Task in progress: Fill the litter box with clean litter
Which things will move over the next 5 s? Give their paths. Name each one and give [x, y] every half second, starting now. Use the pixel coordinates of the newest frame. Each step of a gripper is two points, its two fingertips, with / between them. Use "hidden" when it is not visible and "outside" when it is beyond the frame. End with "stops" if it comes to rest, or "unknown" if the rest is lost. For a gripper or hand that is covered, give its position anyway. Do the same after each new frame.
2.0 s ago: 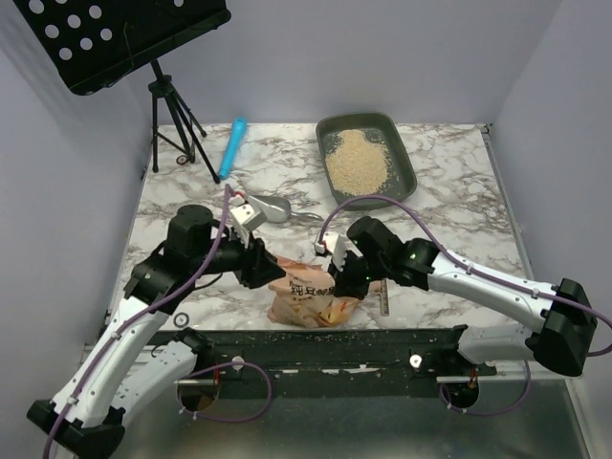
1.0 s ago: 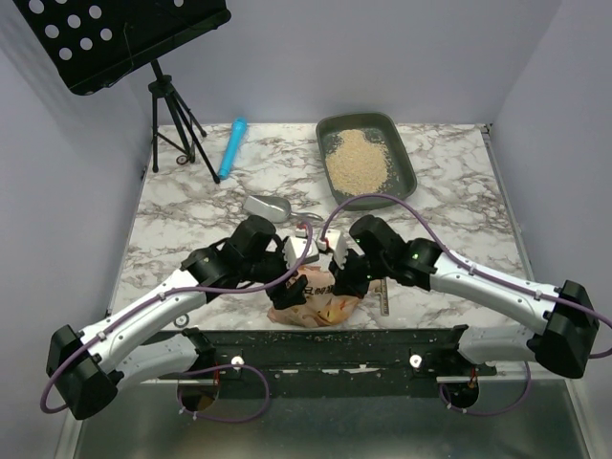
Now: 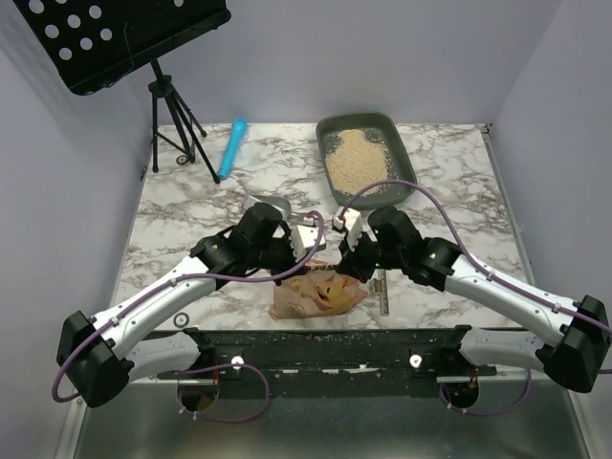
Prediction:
orange cat litter bag: [318, 292] [310, 270] [310, 266] [307, 267] [307, 266] [309, 268] [308, 266] [304, 259] [292, 254] stops
robot's left gripper: [307, 270]/[307, 270] [295, 259]/[295, 259] [295, 261]/[295, 261] [295, 262]/[295, 262] [294, 255]/[301, 269] [298, 257]/[307, 277] [301, 265]/[301, 265] [288, 253]/[288, 253] [277, 250]/[277, 250] stops
robot's right gripper: [338, 268]/[338, 268] [324, 254]/[327, 248] [327, 244]/[332, 222] [328, 265]/[327, 244] [328, 263]/[328, 263] [330, 266]/[330, 266] [333, 257]/[334, 249] [360, 245]/[368, 239] [361, 285]/[371, 281] [367, 289]/[379, 285] [370, 288]/[379, 285]

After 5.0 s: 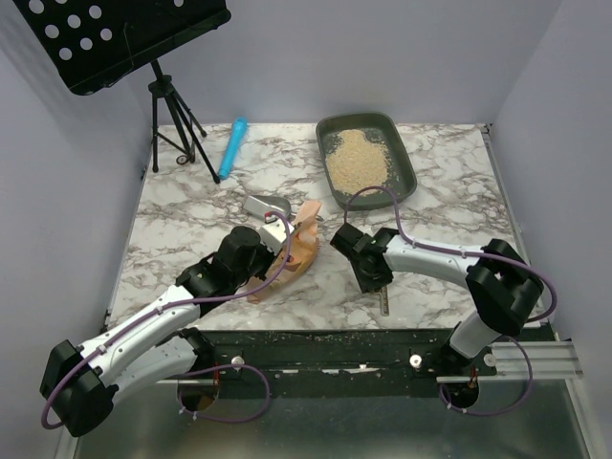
orange cat litter bag: [288, 254] [288, 254] [288, 254] [294, 253] [324, 266] [329, 265] stops
long grey bag clip: [382, 289] [383, 288] [382, 281] [388, 266] [398, 245] [392, 237] [379, 231] [360, 227] [341, 223] [325, 223] [320, 223]
robot's left gripper: [273, 251]/[273, 251] [273, 251]/[273, 251] [273, 251]/[273, 251] [283, 253]/[283, 253] [317, 258]/[317, 258] [326, 253]/[326, 254] [327, 217]/[333, 253] [326, 205]/[339, 235] [312, 191]/[316, 212] [310, 191]/[308, 215] [311, 195]/[309, 211]
robot's right gripper: [370, 288]/[379, 285] [375, 285]/[378, 284] [383, 275]/[383, 275] [391, 259]/[391, 259] [403, 240]/[403, 240] [400, 236]/[400, 236] [390, 223]/[390, 223] [366, 220]/[366, 220] [354, 224]/[354, 224] [338, 222]/[338, 222] [334, 222]/[334, 222]

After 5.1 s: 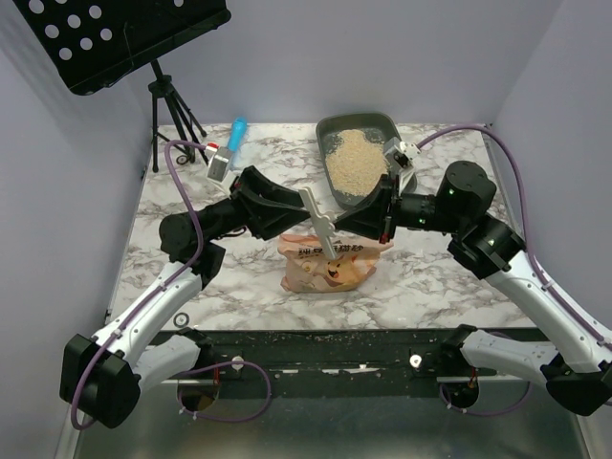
long grey bag clip: [319, 223] [319, 227] [318, 232] [318, 234] [318, 234] [326, 229] [346, 217] [363, 222] [365, 228] [360, 235] [356, 242]
robot's left gripper: [311, 196]/[309, 210] [309, 202]/[309, 202] [309, 208]/[309, 208] [310, 209]/[310, 209] [311, 209]/[311, 209] [312, 198]/[311, 217] [287, 192]/[303, 216] [296, 229]/[312, 250] [294, 238]/[310, 259] [301, 253]/[301, 253] [300, 254]/[300, 254]
robot's right gripper: [334, 223]/[334, 223] [333, 225]/[333, 223] [346, 238]/[350, 218] [333, 237]/[336, 217] [329, 238]/[330, 220] [327, 228]/[327, 228] [358, 216]/[358, 216] [377, 223]/[377, 223] [374, 224]/[374, 224] [366, 229]/[366, 229] [360, 239]/[360, 239]

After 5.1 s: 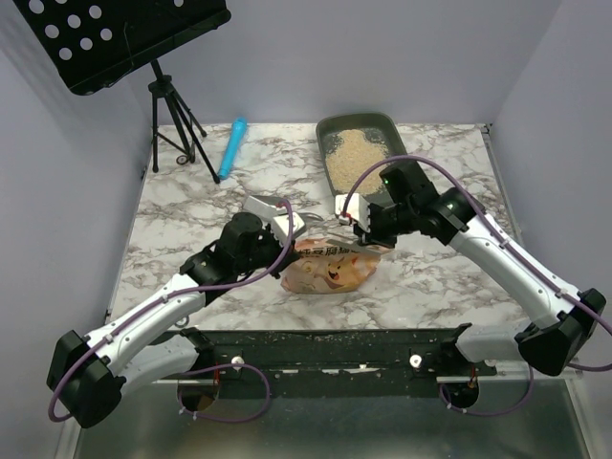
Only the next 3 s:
long grey bag clip: [356, 243] [351, 247] [343, 251] [336, 254] stops
robot's left gripper: [300, 254]/[300, 254] [300, 254]/[300, 254] [299, 255]/[299, 255] [296, 254]/[296, 254] [296, 253]/[296, 253] [292, 248]/[297, 253] [267, 190]/[298, 213]
robot's right gripper: [359, 241]/[359, 241] [357, 242]/[357, 242] [357, 252]/[357, 252] [349, 253]/[349, 253] [348, 262]/[350, 229] [361, 209]/[387, 182] [378, 184]/[415, 178]

